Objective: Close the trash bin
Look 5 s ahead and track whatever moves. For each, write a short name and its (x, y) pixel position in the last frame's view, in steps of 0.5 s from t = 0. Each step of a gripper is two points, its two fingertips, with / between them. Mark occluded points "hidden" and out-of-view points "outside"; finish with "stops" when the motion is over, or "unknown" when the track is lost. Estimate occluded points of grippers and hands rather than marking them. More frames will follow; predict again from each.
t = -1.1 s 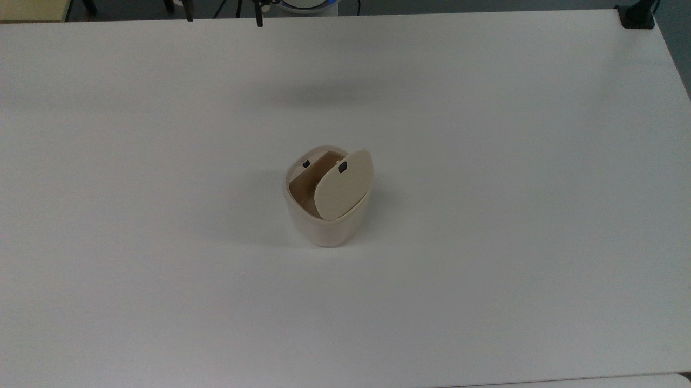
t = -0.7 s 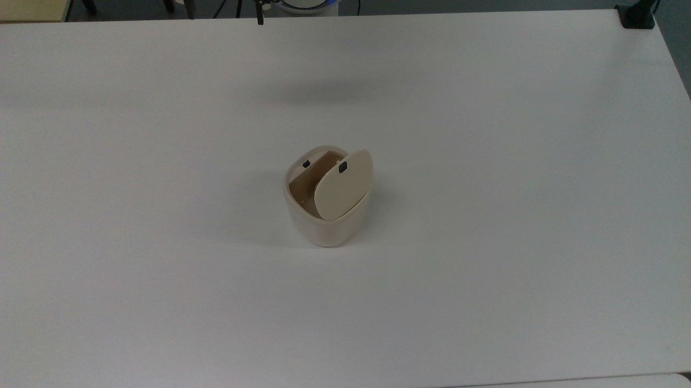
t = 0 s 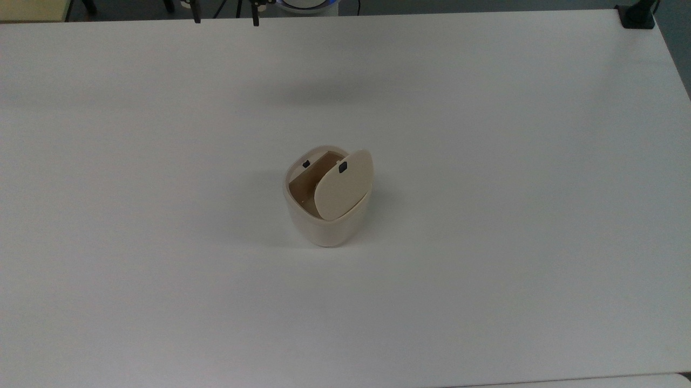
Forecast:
beige trash bin lid: (344, 185) (344, 185) (344, 185) (344, 185) (344, 185) (343, 185) (332, 181) (327, 182) stops
gripper: (202, 18)/(256, 22) (231, 25)/(233, 26) (265, 62)/(266, 62) (327, 120)/(328, 120) (357, 159)/(358, 159) (362, 172)/(363, 172) (322, 158)/(323, 158) (310, 164)/(310, 164) (309, 165)/(310, 165) (302, 154)/(303, 154) (240, 48)/(247, 48)

